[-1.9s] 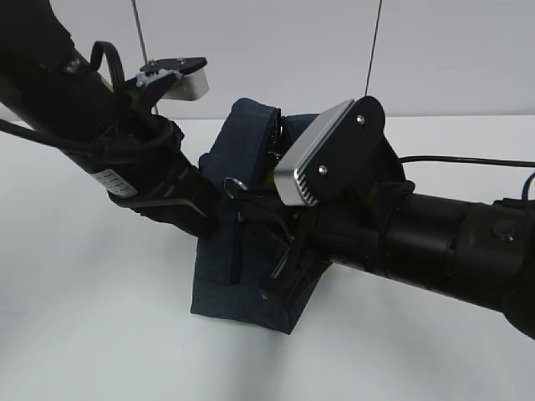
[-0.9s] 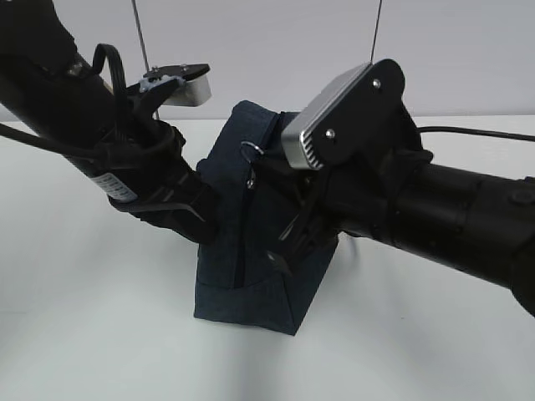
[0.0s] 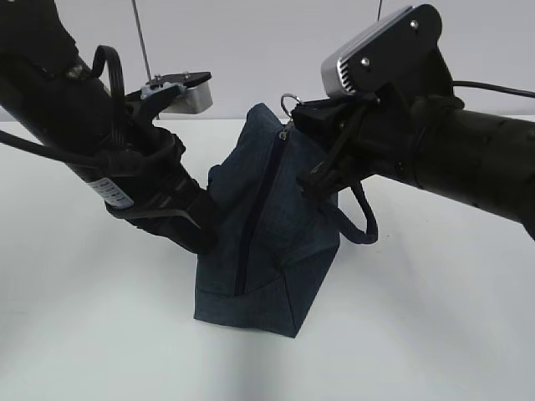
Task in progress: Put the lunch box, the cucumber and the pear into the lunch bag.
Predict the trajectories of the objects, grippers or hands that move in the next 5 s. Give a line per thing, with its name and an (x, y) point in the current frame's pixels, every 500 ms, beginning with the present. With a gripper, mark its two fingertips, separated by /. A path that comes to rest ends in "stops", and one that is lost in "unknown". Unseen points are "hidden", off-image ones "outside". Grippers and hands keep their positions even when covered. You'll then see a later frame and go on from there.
robot's left gripper: (208, 252)/(208, 252) (204, 259)/(204, 259) (202, 260)/(203, 260) (201, 262)/(202, 262) (201, 262)/(201, 263) (201, 262)/(201, 263) (201, 261)/(202, 261) (202, 252)/(202, 252) (196, 189)/(220, 197) (228, 124)/(253, 127) (254, 119)/(275, 122)
robot's right gripper: (304, 115)/(304, 115) (296, 106)/(296, 106) (300, 97)/(300, 97) (289, 95)/(289, 95) (294, 91)/(294, 91) (294, 87)/(294, 87) (305, 102)/(305, 102) (298, 100)/(298, 100) (294, 102)/(294, 102) stops

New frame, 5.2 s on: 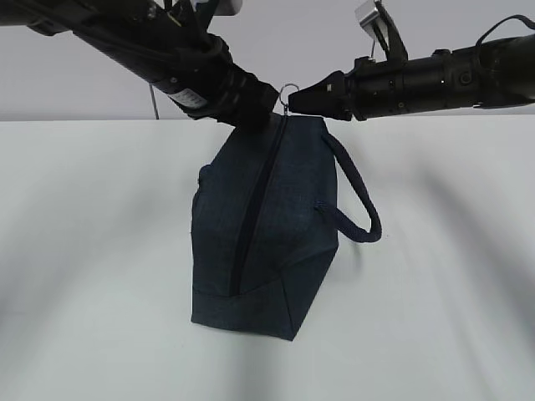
dark blue lunch bag: (264, 222) (260, 221) (255, 220) (255, 219) (257, 225) (257, 226) (253, 227) (250, 227) (248, 224) (245, 221) (240, 220)
robot's left gripper: (251, 122)/(268, 125) (254, 125)/(256, 125) (251, 114)/(253, 114) (261, 113)/(263, 113) (269, 120)/(271, 120) (269, 120)/(270, 121) (267, 112)/(269, 113) (263, 112)/(265, 112) (264, 111)/(266, 111) (264, 111)/(266, 112) (267, 119)/(268, 119)
robot's right gripper: (294, 102)/(294, 102) (293, 102)/(293, 102) (311, 92)/(311, 92) (310, 97)/(310, 97) (305, 112)/(305, 112) (306, 125)/(306, 125) (311, 135)/(311, 135) (306, 147)/(306, 147) (304, 134)/(304, 134) (310, 135)/(310, 135) (309, 133)/(322, 135)

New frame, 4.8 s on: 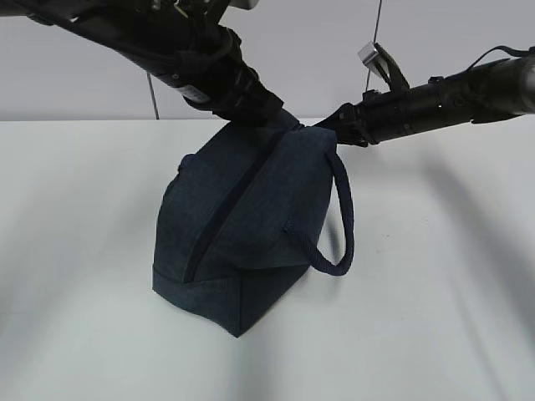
dark blue lunch bag: (243, 221) (235, 220) (232, 216) stops
robot's left gripper: (268, 117)/(269, 118) (252, 119)/(256, 121) (216, 103)/(239, 108) (196, 92)/(220, 96) (179, 105)/(203, 108) (178, 102)/(201, 105) (178, 102)/(201, 105) (178, 101)/(201, 105) (169, 102)/(193, 108) (130, 97)/(157, 106) (89, 85)/(118, 93)
robot's right gripper: (312, 135)/(318, 136) (312, 130)/(326, 133) (325, 86)/(342, 90) (313, 86)/(326, 103) (316, 78)/(328, 94) (368, 24)/(390, 22) (472, 22)/(501, 15) (478, 120)/(508, 123) (406, 145)/(423, 144) (376, 98)/(403, 90) (405, 43)/(438, 34)

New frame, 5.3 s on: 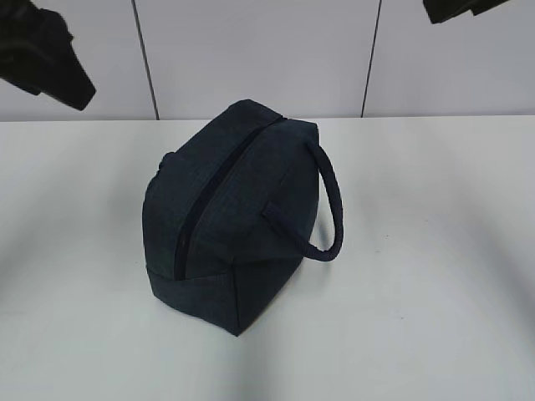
robot's left gripper: (49, 90)/(80, 98) outside outside stops
robot's right gripper: (427, 13)/(462, 5) outside outside stops

